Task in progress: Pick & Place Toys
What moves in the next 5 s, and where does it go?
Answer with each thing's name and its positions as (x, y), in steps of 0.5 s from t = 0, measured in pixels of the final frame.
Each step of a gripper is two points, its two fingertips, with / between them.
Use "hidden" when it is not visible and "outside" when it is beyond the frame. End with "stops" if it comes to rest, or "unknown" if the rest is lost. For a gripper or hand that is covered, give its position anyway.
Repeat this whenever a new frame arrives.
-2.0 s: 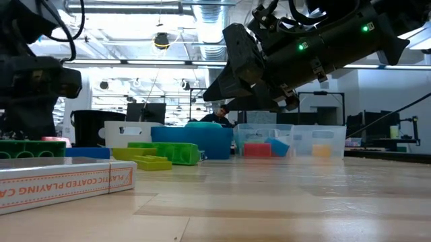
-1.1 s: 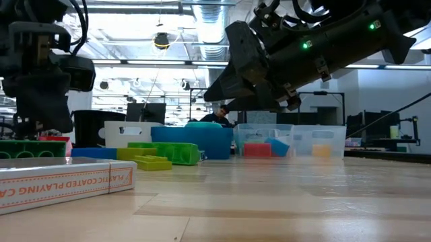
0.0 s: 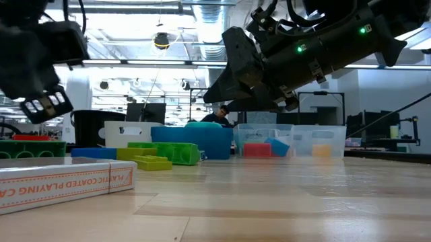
light green toy brick: (164, 153) (164, 153) (164, 153) (164, 153) (164, 153) (164, 153) (164, 153) (164, 153) (164, 153) (159, 153) (153, 153)
dark green toy brick: (30, 151) (30, 151) (30, 151) (30, 151) (36, 151) (71, 151) (80, 152) stops
robot's left gripper: (33, 95)/(33, 95) outside outside outside (5, 138)/(5, 138) (44, 155)/(44, 155) (87, 69)/(87, 69) (99, 7)/(99, 7) (92, 20)/(92, 20) stops
robot's right gripper: (206, 100)/(227, 109) (206, 101)/(227, 109) (207, 102)/(227, 108) (207, 102)/(227, 108) (207, 103)/(227, 108) (205, 104)/(224, 109) (201, 98)/(216, 104) (188, 112)/(205, 120) (197, 131)/(214, 135) (194, 141)/(210, 146) (156, 160)/(176, 163)

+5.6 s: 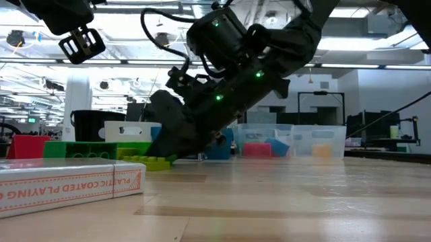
light green toy brick: (146, 153) (178, 85) (242, 71) (258, 103) (256, 119) (253, 128) (249, 138) stops
robot's left gripper: (88, 18)/(88, 18) (89, 18)/(89, 18) (89, 18)/(89, 18) (89, 18)/(89, 18) (80, 48)/(80, 48) (84, 43)/(84, 43) (111, 12)/outside (133, 38)/outside (136, 40)/(111, 2) stops
robot's right gripper: (149, 158)/(161, 159) (179, 94)/(190, 95) (257, 68)/(267, 66) (260, 107)/(270, 103) (248, 117)/(270, 110) (235, 102)/(256, 97) (213, 28)/(239, 47) (212, 27)/(237, 41) (139, 105)/(177, 113) (144, 147)/(179, 148) (149, 166)/(181, 164)

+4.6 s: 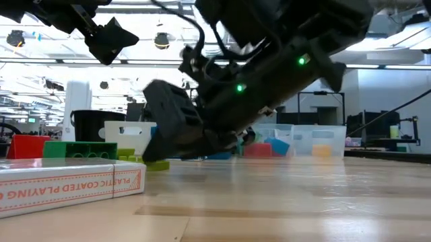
flat lime toy brick: (144, 163) (145, 163) (146, 163) (148, 162) (147, 162) (185, 93) (269, 120) (353, 148) (387, 159) stops
robot's right gripper: (147, 156)/(181, 156) (149, 167)/(180, 164) (146, 170)/(173, 167) (151, 173)/(165, 172) (150, 167)/(163, 167) (189, 93)/(199, 96) (280, 65)/(289, 63) (309, 49)/(314, 48) (327, 46)/(340, 48) (371, 124)/(392, 126) (375, 148)/(393, 150)

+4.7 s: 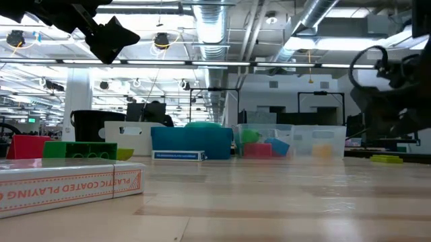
flat lime toy brick: (387, 159) (387, 159) (387, 159) (387, 159) (387, 159) (387, 159) (387, 159) (388, 159) (383, 159) (375, 159) (365, 159)
robot's left gripper: (137, 38)/(112, 1) (137, 35)/outside outside outside outside outside outside outside outside outside outside
robot's right gripper: (372, 135)/(392, 136) (377, 150)/(394, 151) (378, 161)/(398, 161) (376, 161)/(397, 162) (372, 161)/(393, 159) (375, 156)/(393, 155) (371, 152)/(389, 149) (377, 158)/(393, 155) (380, 161)/(394, 158) (367, 162)/(380, 159) (356, 160)/(368, 159)

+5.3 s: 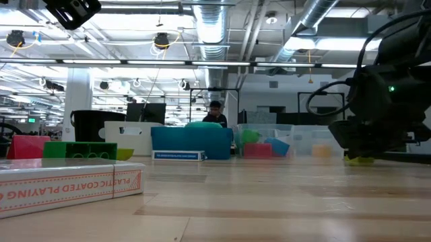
flat lime toy brick: (359, 159) (360, 159) (360, 159) (360, 159) (359, 159) (359, 159) (349, 157) (342, 149) (330, 129) (318, 115) (299, 121)
robot's right gripper: (352, 159)/(364, 158) (351, 142)/(362, 139) (349, 151)/(370, 146) (351, 159)/(378, 154) (348, 163)/(376, 163) (346, 164)/(372, 164) (351, 164)/(363, 164) (345, 157)/(357, 159) (328, 125)/(339, 126) (316, 115)/(326, 114) (306, 115)/(316, 113)

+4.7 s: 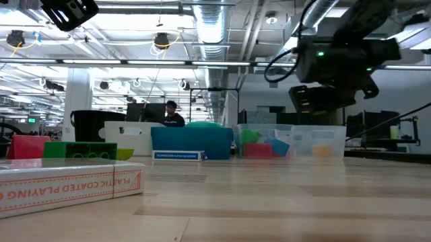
flat lime toy brick: (313, 112) (289, 127) (275, 136) (275, 136) (275, 136) (275, 136) (274, 137) (272, 139) stops
robot's right gripper: (312, 112)/(322, 110) (288, 117)/(300, 113) (279, 114)/(294, 111) (265, 125)/(278, 126) (266, 128)/(277, 131) (265, 128)/(275, 130) (259, 149)/(270, 148) (255, 138)/(259, 137) (263, 116)/(263, 116) (258, 110)/(263, 110) (265, 115)/(277, 118)

